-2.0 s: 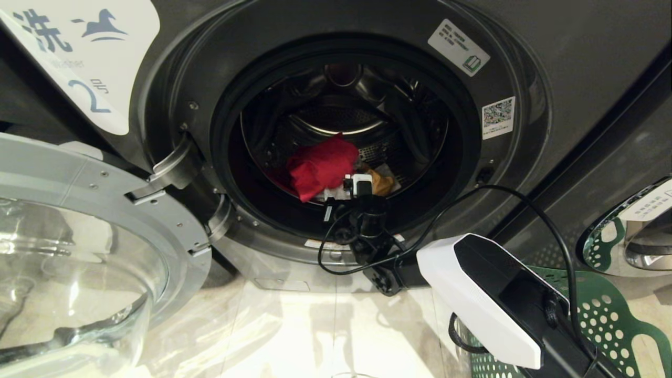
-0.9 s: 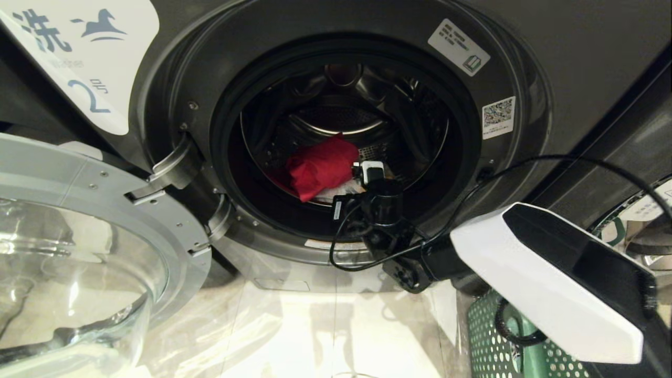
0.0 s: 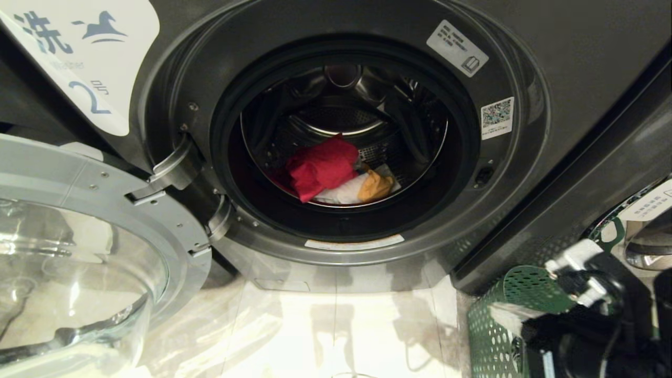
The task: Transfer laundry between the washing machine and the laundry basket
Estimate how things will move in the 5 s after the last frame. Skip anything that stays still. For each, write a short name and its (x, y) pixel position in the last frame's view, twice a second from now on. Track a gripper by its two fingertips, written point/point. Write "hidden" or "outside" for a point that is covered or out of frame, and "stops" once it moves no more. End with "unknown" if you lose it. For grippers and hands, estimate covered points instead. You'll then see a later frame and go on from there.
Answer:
red shirt: (320, 167) (320, 167) (320, 167) (320, 167) (320, 167) (321, 167) (331, 168) (342, 169) (362, 171) (404, 176) (446, 180)
white printed T-shirt: (345, 190) (345, 190) (345, 190) (345, 190) (345, 190) (346, 190) (356, 191) (368, 193) (386, 195) (424, 202) (462, 209)
robot's right gripper: (495, 302)/(497, 301) (650, 365)/(653, 364) outside outside stops

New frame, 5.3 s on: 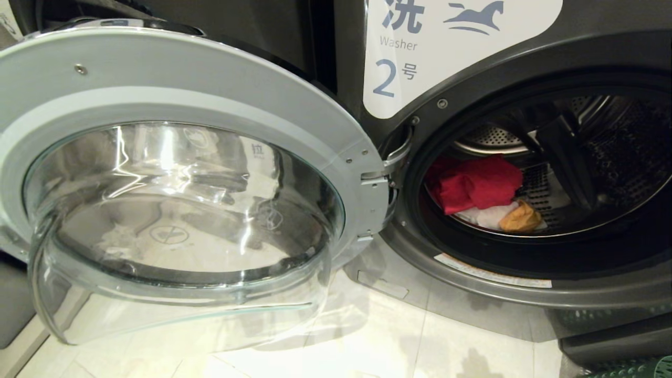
robot's right gripper: outside outside outside (615, 308)/(639, 300) (510, 259)/(549, 260) (485, 221)/(528, 237) (471, 203)/(508, 230) (456, 180)/(487, 208) (453, 166)/(480, 194) (471, 173)/(499, 200) (473, 186)/(501, 212)

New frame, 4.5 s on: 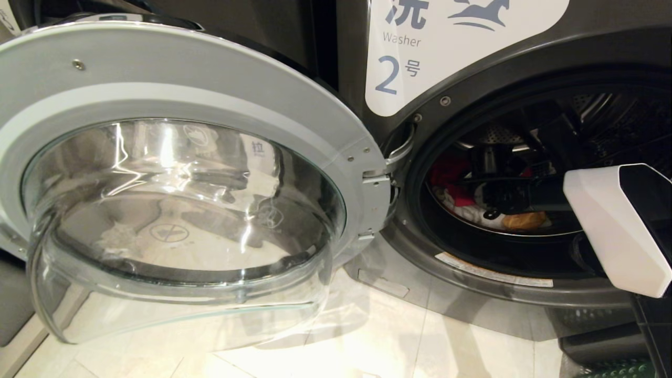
red shirt: (474, 181) (474, 183) (474, 185) (474, 184) (474, 182) (473, 182) (472, 180) (472, 176) (476, 173) (483, 173) (505, 186)
robot's right gripper: (469, 172)/(497, 200) (474, 185)/(503, 211) (457, 189)/(491, 209) (452, 178)/(483, 199) (448, 195)/(481, 213) (453, 203)/(475, 216) (462, 209)/(466, 211) (472, 189)/(476, 192) (480, 177)/(485, 181) (493, 169)/(498, 173) (511, 188)/(517, 192)

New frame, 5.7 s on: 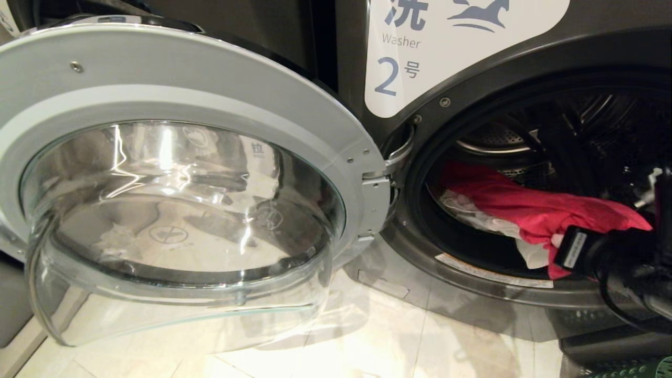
red shirt: (543, 211) (573, 217) (575, 220) (565, 224) (563, 194) (570, 175) (579, 201) (587, 219) (593, 232) (593, 239) (583, 229)
white printed T-shirt: (501, 224) (533, 241) (561, 254) (565, 251) (562, 237) (562, 231) (562, 249) (557, 265) (552, 274) (551, 278) (505, 272)
robot's right gripper: (560, 233)/(569, 236) (590, 235)/(599, 234) outside outside outside stops

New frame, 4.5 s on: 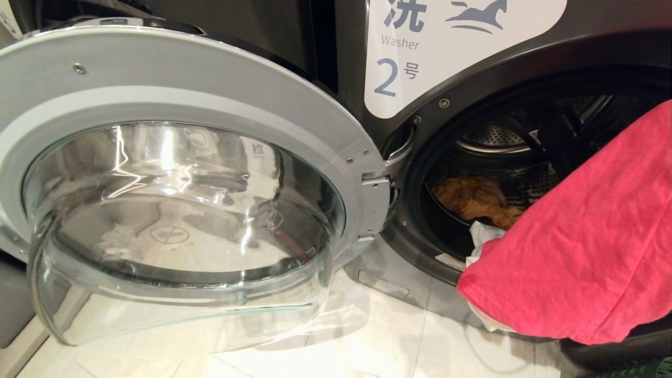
red shirt: (593, 239) (582, 229) (595, 251) (598, 258) (620, 164) (629, 149) (642, 142) (640, 171) (640, 201) (645, 226) (627, 225)
white printed T-shirt: (551, 278) (502, 271) (513, 303) (529, 327) (560, 272) (575, 262) (583, 273) (577, 283) (573, 292) (572, 302) (563, 297)

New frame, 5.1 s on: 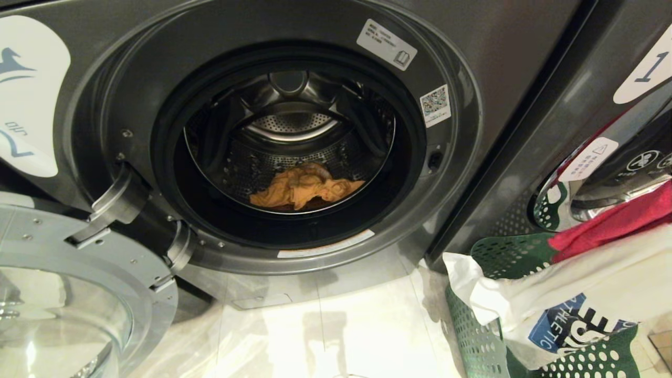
red shirt: (624, 224) (628, 253) (618, 269) (593, 266) (541, 286) (517, 299) stops
white printed T-shirt: (562, 296) (562, 307) (560, 312) (535, 301) (507, 299) (496, 300) stops
robot's right gripper: outside outside outside (643, 235)/(654, 237) (605, 255)/(650, 260) (599, 302)/(658, 310) (563, 314)/(617, 321) (513, 278)/(558, 283) (483, 268)/(521, 274) (474, 276)/(512, 280) (476, 283)/(503, 285)

